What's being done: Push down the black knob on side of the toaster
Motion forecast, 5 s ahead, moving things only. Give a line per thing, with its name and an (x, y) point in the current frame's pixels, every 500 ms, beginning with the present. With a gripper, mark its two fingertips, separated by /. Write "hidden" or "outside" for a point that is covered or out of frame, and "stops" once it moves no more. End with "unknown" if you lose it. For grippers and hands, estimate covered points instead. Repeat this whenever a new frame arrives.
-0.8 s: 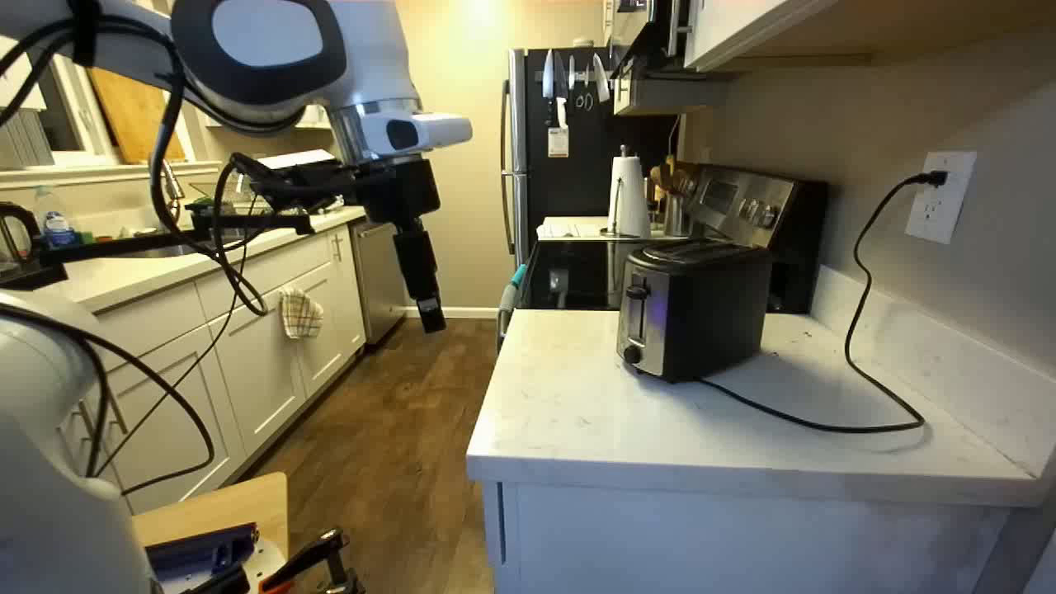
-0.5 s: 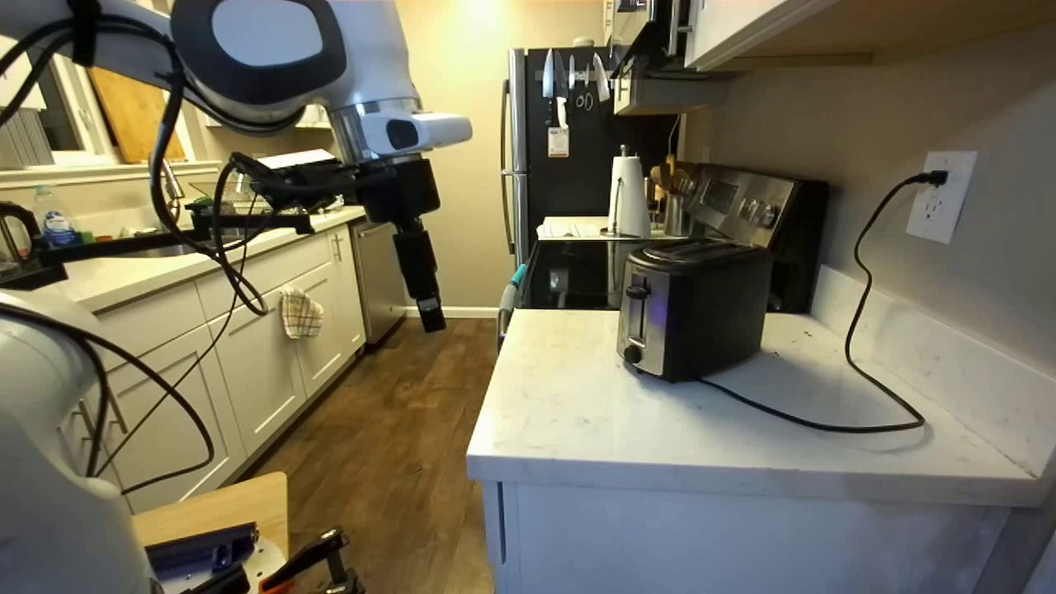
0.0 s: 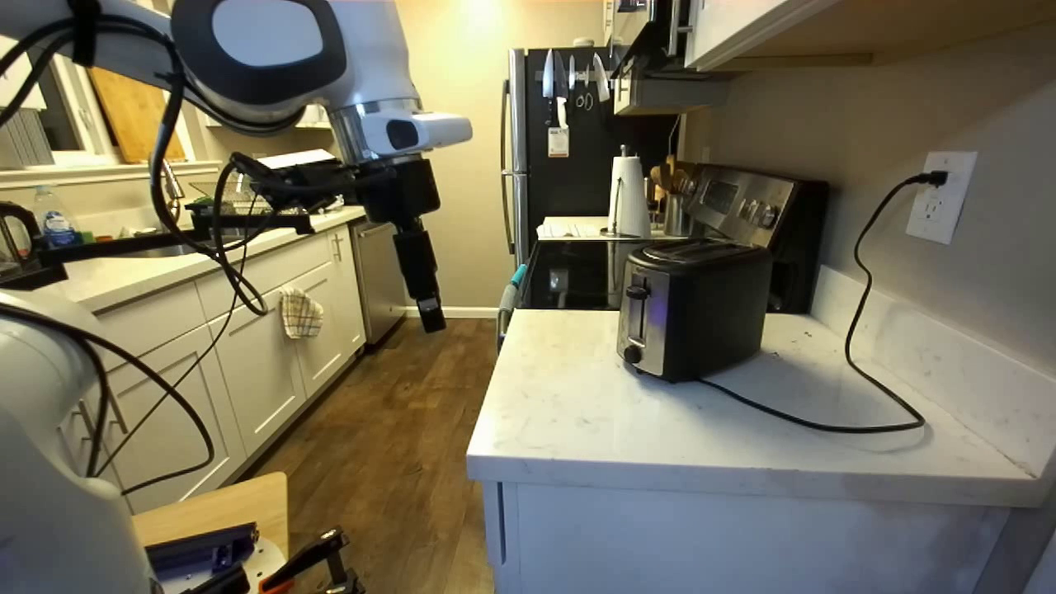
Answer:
black toaster lever knob: (635, 292) (635, 292) (635, 292) (635, 292) (635, 292) (635, 292) (635, 292) (635, 292) (636, 297) (636, 313) (636, 331)
gripper: (437, 329)/(435, 307) (449, 321)/(445, 299) (532, 262)/(517, 239) (597, 225)/(575, 207) (616, 237)/(606, 229) (628, 253)/(628, 252) (631, 276)/(631, 276) (634, 281)/(633, 280) (638, 290)/(638, 290) (640, 296)/(639, 296) (640, 321)/(639, 321)

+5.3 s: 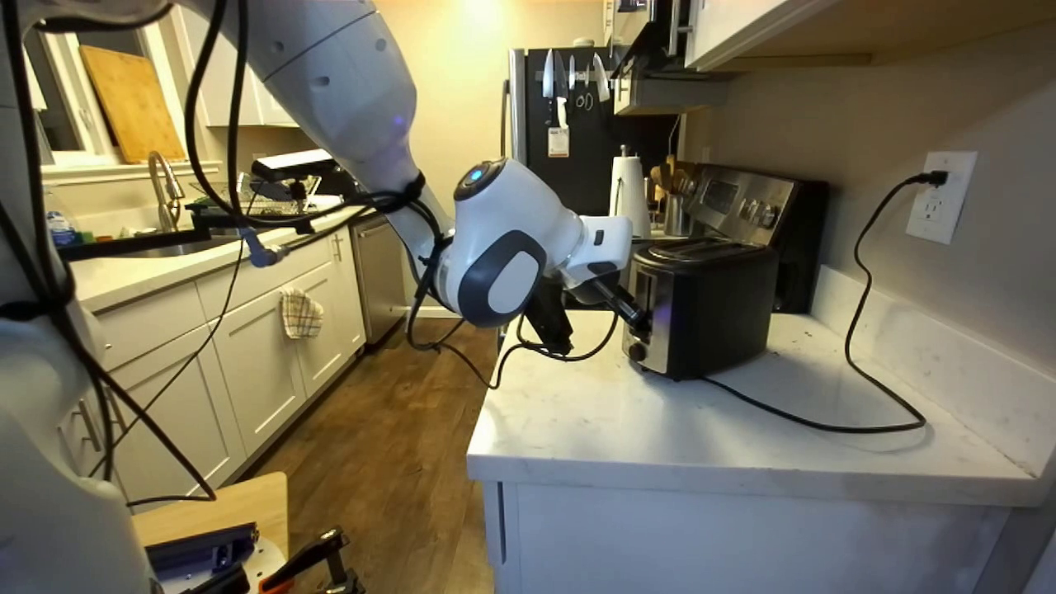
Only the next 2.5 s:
gripper: (642, 321)/(642, 320) (642, 323)/(642, 323) (642, 322)/(642, 322) (621, 322)/(620, 322) (586, 292)/(585, 292) (558, 282)/(558, 282)

